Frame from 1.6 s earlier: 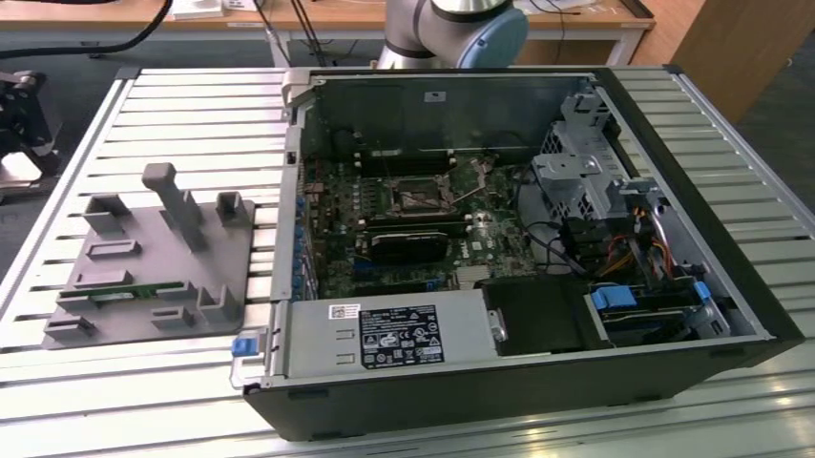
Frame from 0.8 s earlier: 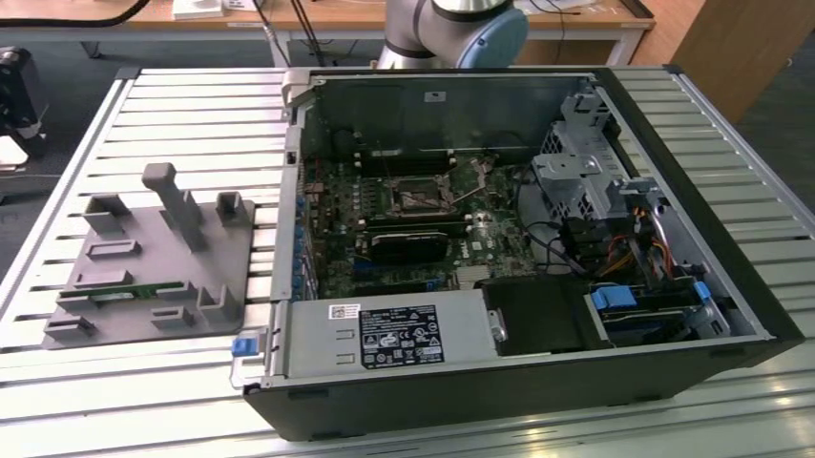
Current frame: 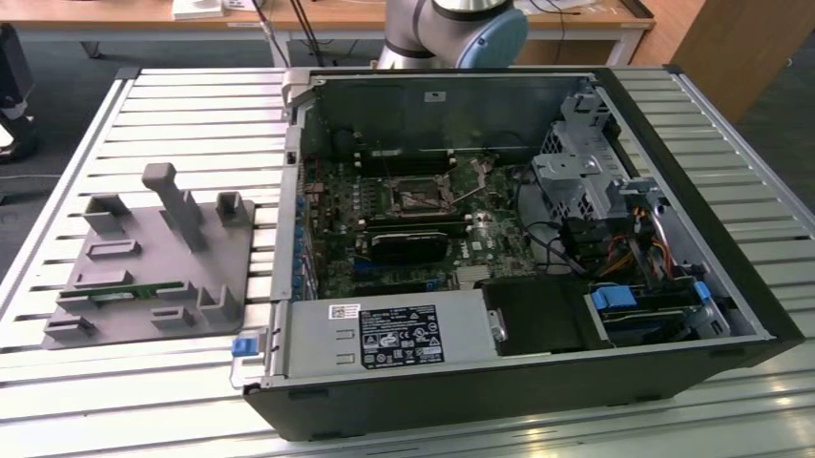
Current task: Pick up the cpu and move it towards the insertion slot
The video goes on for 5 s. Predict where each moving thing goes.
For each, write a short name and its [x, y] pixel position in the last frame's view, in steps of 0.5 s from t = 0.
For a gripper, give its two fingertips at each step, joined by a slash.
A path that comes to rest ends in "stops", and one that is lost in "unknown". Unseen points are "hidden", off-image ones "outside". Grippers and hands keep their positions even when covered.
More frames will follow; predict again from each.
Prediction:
square silver CPU: [0, 139] [0, 132] [0, 125] [0, 121] [0, 120] [5, 120] [14, 120] [21, 120] [27, 120] [33, 120] [40, 120]
gripper: [24, 137]/outside [15, 125]/outside [14, 121]/outside [26, 120]/outside [33, 120]/outside [40, 120]/outside [50, 119]/outside [58, 119]/[3, 121] [64, 119]/[9, 121] [69, 119]/[14, 121] [75, 119]/[20, 121]

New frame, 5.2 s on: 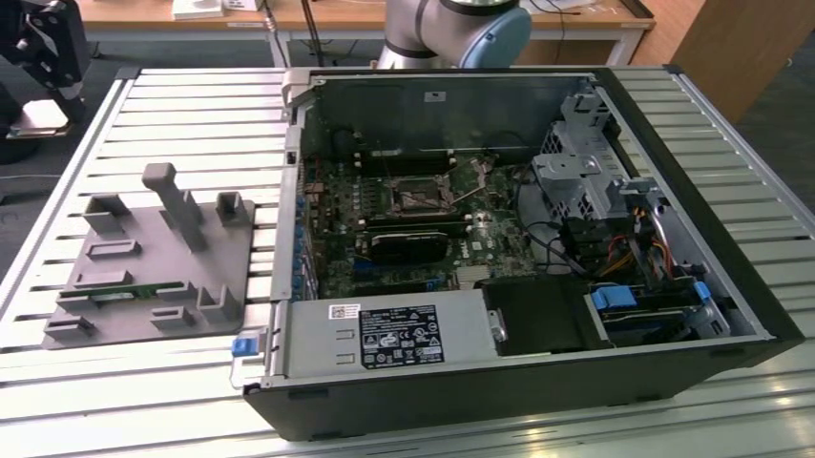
square silver CPU: [42, 120] [47, 120] [53, 119] [57, 118] [62, 118] [67, 118] [73, 118] [78, 118] [83, 118] [89, 118] [94, 117]
gripper: [77, 119]/[22, 121] [82, 119]/[27, 121] [87, 119]/[33, 121] [93, 118]/[39, 121] [97, 118]/[43, 120] [101, 118]/[48, 120] [106, 118]/[53, 120] [111, 118]/[58, 120] [117, 118]/[64, 120] [123, 118]/[70, 120] [129, 117]/[76, 120]

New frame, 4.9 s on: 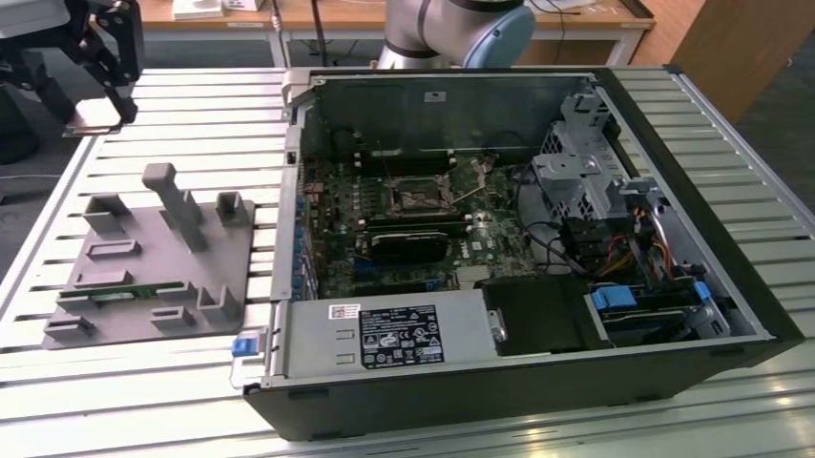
square silver CPU: [93, 117] [99, 117] [104, 117] [110, 117] [115, 117] [118, 117] [122, 117] [126, 117] [129, 116] [133, 116] [138, 116]
gripper: [128, 118]/[75, 120] [134, 117]/[81, 119] [140, 117]/[87, 119] [144, 117]/[92, 119] [149, 117]/[96, 119] [152, 117]/[100, 119] [155, 117]/[103, 119] [158, 117]/[106, 119] [162, 117]/[110, 119] [166, 117]/[114, 119] [172, 116]/[120, 118]

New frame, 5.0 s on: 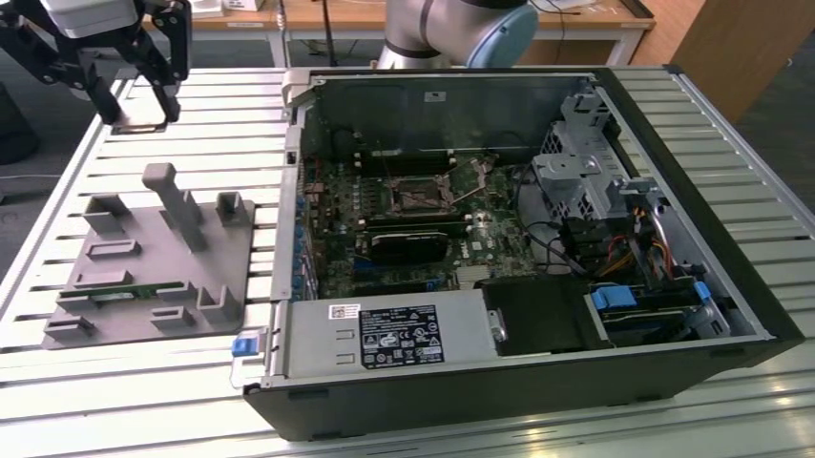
square silver CPU: [138, 116] [146, 116] [153, 116] [159, 116] [166, 116] [173, 115] [181, 114] [193, 114] [204, 113] [213, 112] [223, 110]
gripper: [172, 116]/[120, 118] [179, 116]/[128, 118] [186, 116]/[134, 118] [192, 116]/[141, 118] [198, 116]/[147, 118] [205, 116]/[154, 118] [213, 115]/[163, 117] [223, 115]/[173, 117] [233, 115]/[183, 117] [243, 114]/[193, 116] [252, 112]/[203, 114]

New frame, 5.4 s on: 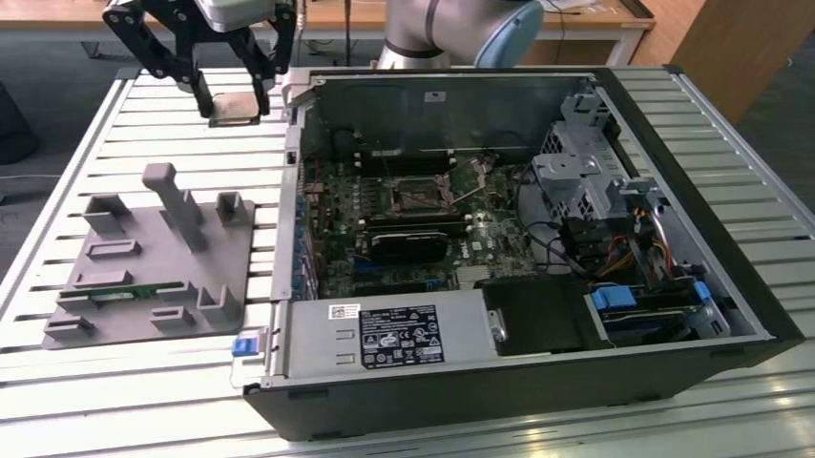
square silver CPU: [234, 109] [248, 107] [263, 104] [279, 102] [295, 99] [312, 94] [327, 90] [339, 86] [350, 82] [361, 78] [373, 74]
gripper: [261, 110]/[212, 112] [276, 109]/[228, 110] [292, 107]/[245, 108] [307, 104]/[260, 106] [322, 101]/[276, 103] [337, 98]/[291, 100] [350, 95]/[305, 97] [361, 90]/[317, 92] [372, 85]/[329, 87] [382, 81]/[340, 82] [393, 77]/[352, 78]

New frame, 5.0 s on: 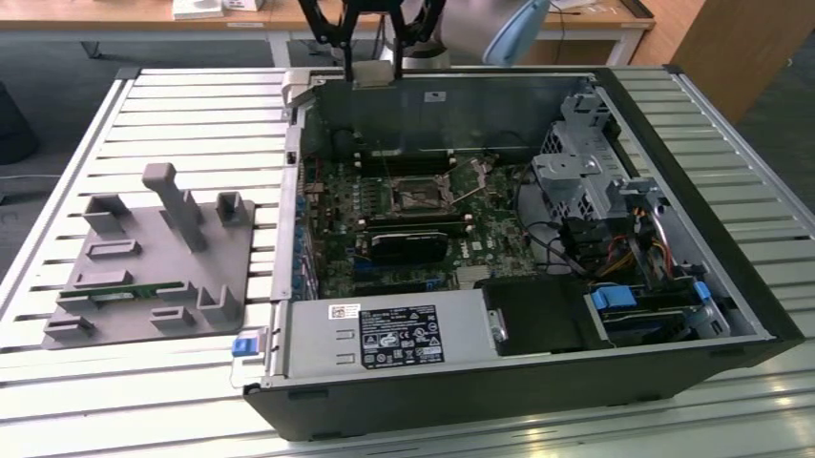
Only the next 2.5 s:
square silver CPU: [373, 74] [383, 72] [399, 70] [411, 69] [428, 68] [443, 67]
gripper: [393, 77]/[352, 78] [403, 74]/[363, 75] [417, 73]/[377, 74] [433, 72]/[393, 73] [449, 72]/[410, 73] [463, 71]/[424, 72]

